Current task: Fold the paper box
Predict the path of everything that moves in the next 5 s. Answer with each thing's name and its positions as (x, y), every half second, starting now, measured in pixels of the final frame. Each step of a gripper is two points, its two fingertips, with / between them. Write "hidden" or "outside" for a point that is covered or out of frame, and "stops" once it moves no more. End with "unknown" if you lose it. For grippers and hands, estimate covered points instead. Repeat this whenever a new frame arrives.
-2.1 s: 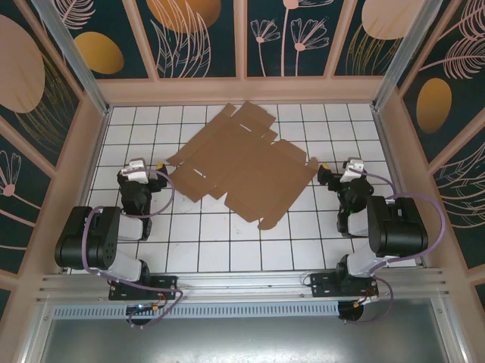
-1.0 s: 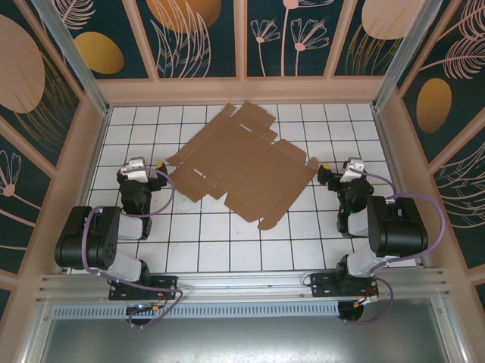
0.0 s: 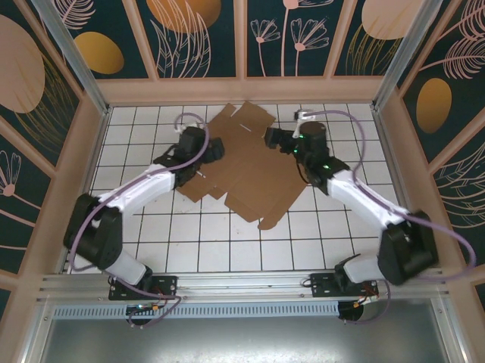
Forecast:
robot's left gripper: (191, 151)/(216, 144) (227, 169)/(227, 169) (228, 166)/(228, 166) (239, 158)/(239, 158) (232, 150)/(232, 150) (237, 194)/(237, 194) (227, 187)/(227, 187) (221, 172)/(221, 171) (215, 167)/(215, 167) (214, 179)/(214, 179) (208, 169)/(208, 169)
robot's right gripper: (271, 130)/(296, 131) (285, 164)/(285, 164) (291, 173)/(291, 173) (249, 201)/(249, 201) (272, 157)/(272, 157) (284, 168)/(284, 168) (283, 180)/(283, 180) (244, 204)/(244, 204) (259, 156)/(272, 158) (259, 161)/(271, 160) (250, 171)/(261, 170)

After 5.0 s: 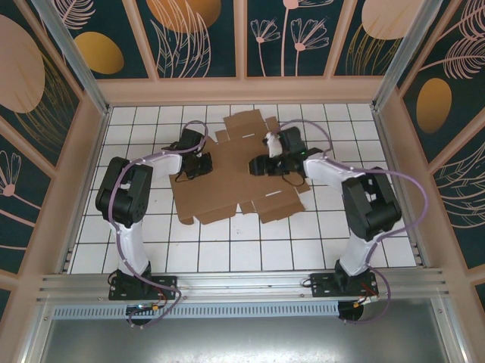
flat brown cardboard box: (236, 170) (237, 169) (240, 169) (241, 168) (240, 168) (237, 163) (227, 164) (230, 171) (237, 169) (241, 168) (240, 167)
robot's left gripper: (208, 169)/(208, 169) (209, 167)/(209, 167) (214, 169)/(215, 169) (215, 169)/(215, 169) (215, 169)/(216, 169) (224, 172)/(225, 172) (231, 174)/(231, 174) (211, 154)/(211, 154) (211, 178)/(211, 178) stops
robot's right gripper: (250, 170)/(262, 169) (285, 146)/(302, 153) (282, 148)/(292, 155) (280, 152)/(284, 157) (285, 154)/(285, 154) (275, 147)/(275, 147) (250, 146)/(251, 146) (270, 150)/(271, 150) (275, 144)/(276, 144) (245, 153)/(247, 152) (250, 150)/(254, 148)

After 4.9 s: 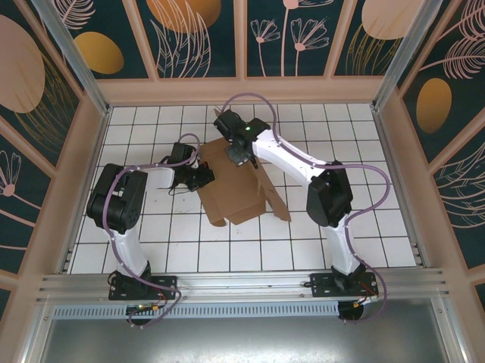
flat brown cardboard box: (238, 167) (248, 164) (245, 167) (242, 170) (239, 174) (237, 176) (236, 181) (236, 190) (236, 190) (235, 192) (236, 194)
robot's left gripper: (213, 179)/(213, 179) (209, 176)/(209, 176) (207, 175)/(207, 175) (206, 175)/(206, 175) (205, 171)/(205, 171) (211, 158)/(217, 154) (215, 141)/(219, 138) (210, 163)/(211, 163) (206, 182)/(206, 182) (211, 195)/(211, 195) (217, 198)/(217, 198)
robot's right gripper: (244, 155)/(246, 153) (268, 131)/(273, 130) (277, 129)/(277, 129) (277, 138)/(277, 138) (280, 144)/(280, 144) (273, 141)/(273, 141) (260, 133)/(261, 131) (258, 135)/(266, 130) (265, 175)/(265, 175) (259, 169)/(259, 169) (252, 168)/(252, 168)

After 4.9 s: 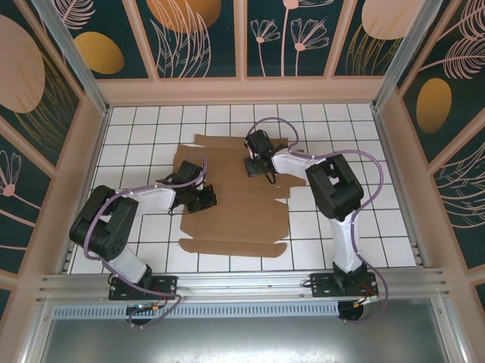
robot's left gripper: (215, 202)/(215, 202) (237, 147)/(237, 147) (236, 163)/(236, 163) (235, 162)/(236, 162) (235, 162)/(235, 162) (235, 161)/(235, 161) (227, 161)/(227, 161) (222, 185)/(222, 185) stops
robot's right gripper: (254, 166)/(254, 166) (261, 151)/(268, 151) (276, 136)/(288, 137) (277, 146)/(282, 147) (257, 137)/(264, 138) (254, 140)/(262, 141) (265, 136)/(281, 137) (297, 155)/(315, 161) (292, 163)/(304, 170) (286, 168)/(290, 170) (270, 161)/(276, 162)

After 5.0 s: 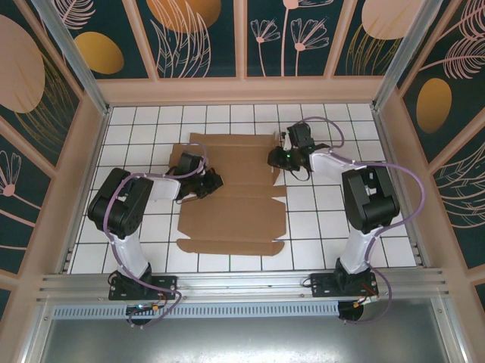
robot's right gripper: (270, 161)/(276, 162) (248, 162)/(263, 163) (249, 161)/(267, 161) (275, 159)/(282, 159) (280, 164)/(284, 163) (276, 163)/(291, 159) (279, 171)/(298, 174) (271, 178)/(285, 183) (261, 178)/(272, 183) (257, 167)/(270, 171) (239, 166)/(256, 163)

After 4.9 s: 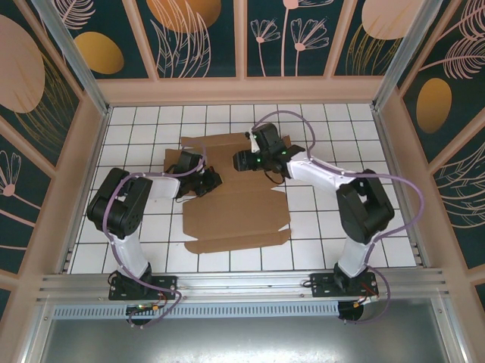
robot's left gripper: (221, 182)/(221, 182) (196, 151)/(205, 145) (175, 140)/(187, 131) (175, 142)/(188, 134) (178, 143)/(190, 136) (184, 142)/(194, 135) (196, 138)/(205, 131) (208, 140)/(216, 133) (184, 135)/(195, 126) (159, 168)/(174, 155) (172, 168)/(181, 158)
robot's right gripper: (238, 161)/(253, 159) (235, 173)/(254, 166) (225, 163)/(244, 156) (227, 167)/(244, 161) stops

